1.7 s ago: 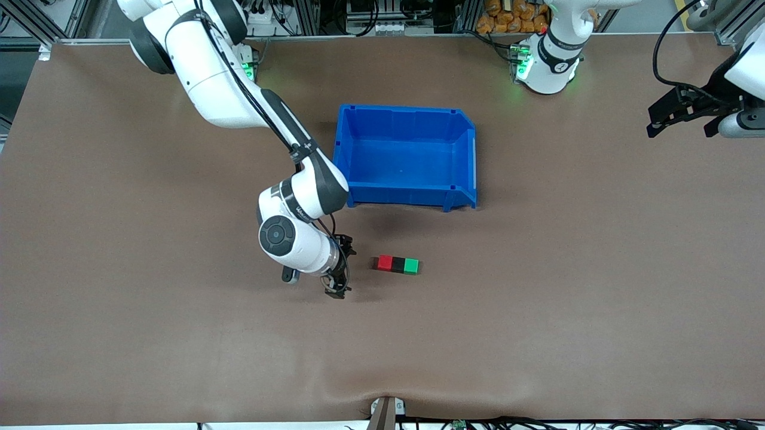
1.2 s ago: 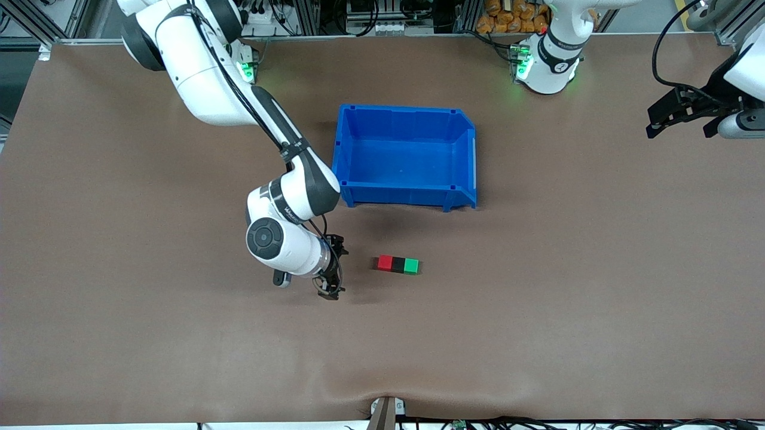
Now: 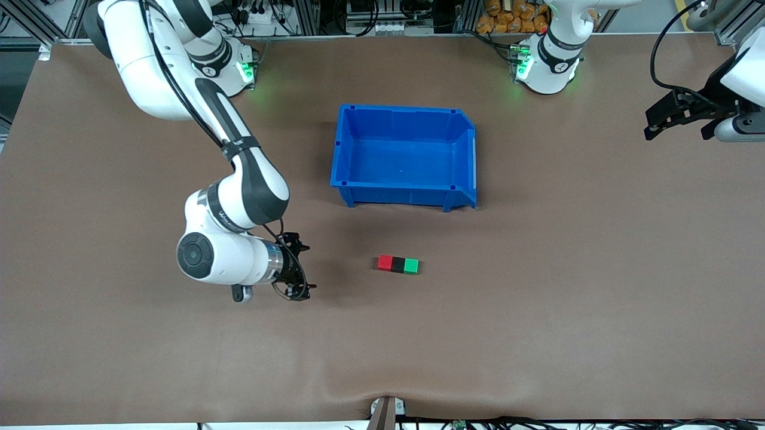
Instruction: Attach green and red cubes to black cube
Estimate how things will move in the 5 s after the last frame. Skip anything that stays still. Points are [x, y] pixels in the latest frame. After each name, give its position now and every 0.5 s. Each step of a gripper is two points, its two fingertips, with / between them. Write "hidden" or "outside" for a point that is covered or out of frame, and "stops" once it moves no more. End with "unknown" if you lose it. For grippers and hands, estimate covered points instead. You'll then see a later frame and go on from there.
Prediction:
left gripper: [308, 247]/[316, 287] [288, 247]/[302, 285] [264, 245]/[284, 280] [243, 241]/[268, 272] [219, 236]/[248, 264] [195, 232]/[227, 256] [171, 228]/[208, 248] [153, 222]/[191, 240] [133, 213]/[173, 228] [115, 203]/[158, 216] [106, 192]/[151, 201]

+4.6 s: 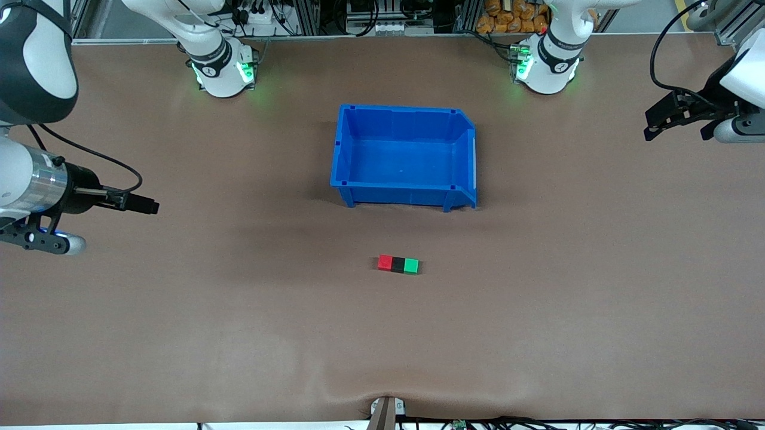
left gripper: [112, 199]/[157, 211] [103, 189]/[148, 197] [94, 178]/[143, 183] [88, 164]/[138, 166] [81, 154]/[131, 155] [73, 148]/[125, 147] [69, 145]/[119, 143] stops

